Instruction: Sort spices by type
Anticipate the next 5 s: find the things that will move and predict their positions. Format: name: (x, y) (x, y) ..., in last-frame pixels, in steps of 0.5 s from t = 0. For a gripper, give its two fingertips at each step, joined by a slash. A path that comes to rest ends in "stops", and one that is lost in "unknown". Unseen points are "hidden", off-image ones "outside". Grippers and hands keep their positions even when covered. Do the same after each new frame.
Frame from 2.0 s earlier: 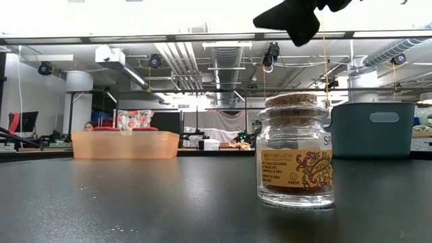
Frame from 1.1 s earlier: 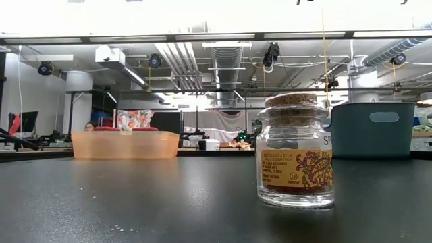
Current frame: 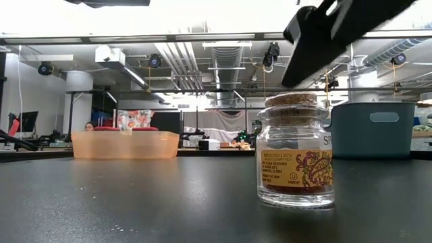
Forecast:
glass saffron jar with cork lid: (295, 152) (293, 151) (291, 150) (281, 128) (264, 59) (302, 78) (338, 92) hidden hidden hidden hidden
left gripper: (149, 3)/(144, 3) (151, 4)/(146, 3) (152, 6)/(147, 4) (151, 6)/(146, 5) (151, 8)/(146, 7) (148, 17)/(143, 16) (147, 22)/(142, 22) stops
right gripper: (286, 85)/(297, 78) (289, 117)/(287, 106) (291, 142)/(278, 129) (280, 124)/(276, 117) (257, 51)/(276, 56) (296, 75)/(313, 77) (329, 95)/(348, 92) (336, 111)/(352, 109) (336, 113)/(353, 113) (334, 120)/(350, 120) (329, 130)/(346, 130)

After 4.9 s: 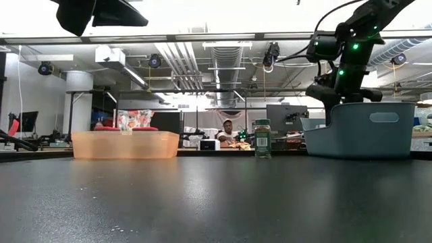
right gripper: (329, 129)/(346, 129) (329, 133)/(346, 132) (329, 135)/(346, 134) (328, 130)/(345, 129) (324, 117)/(340, 117) (321, 104)/(336, 104) (323, 109)/(338, 108) (326, 117)/(340, 116) (329, 126)/(343, 124) (328, 126)/(347, 126) (321, 122)/(338, 121)

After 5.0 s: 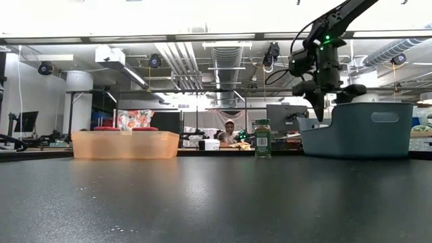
spice bottle with green lid: (263, 138) (263, 138) (263, 138) (263, 138) (263, 138) (263, 138) (262, 138) (261, 138) (261, 137) (262, 132) (264, 94)
left gripper: outside outside outside (209, 1)/(203, 1) (208, 17)/(203, 17) (204, 29)/(200, 29) (202, 33)/(197, 33) (202, 36)/(197, 36) (201, 37)/(197, 37) (198, 35)/(194, 35) (197, 32)/(193, 32)
right gripper: (321, 122)/(338, 121) (269, 72)/(279, 77) (267, 83)/(277, 86) (264, 94)/(274, 95) (266, 96)/(274, 97) (257, 99)/(268, 101) (250, 108)/(264, 109) (250, 117)/(265, 117) (251, 124)/(266, 122) (252, 119)/(268, 115) (254, 78)/(272, 76)

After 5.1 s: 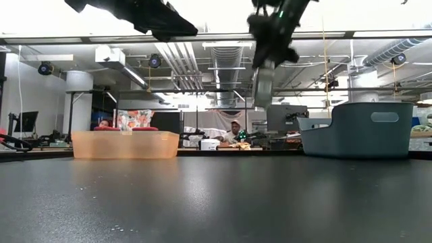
spice bottle with green lid: (264, 84) (360, 3) hidden hidden hidden hidden hidden hidden hidden hidden hidden
left gripper: (197, 32)/(192, 32) (196, 24)/(191, 24) (196, 24)/(191, 24) (195, 24)/(191, 24) (195, 24)/(190, 24) (195, 21)/(190, 21) stops

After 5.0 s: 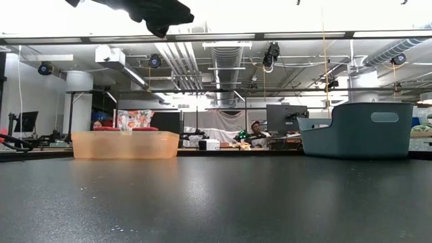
left gripper: (194, 18)/(189, 18) (156, 13)/(152, 13) (119, 8)/(115, 7) (91, 7)/(86, 5) (99, 24)/(91, 19) (102, 29)/(93, 24) stops
right gripper: outside outside outside (271, 4)/(276, 4) outside outside outside outside (346, 53)/(359, 44) (350, 48)/(360, 44) (350, 49)/(360, 45)

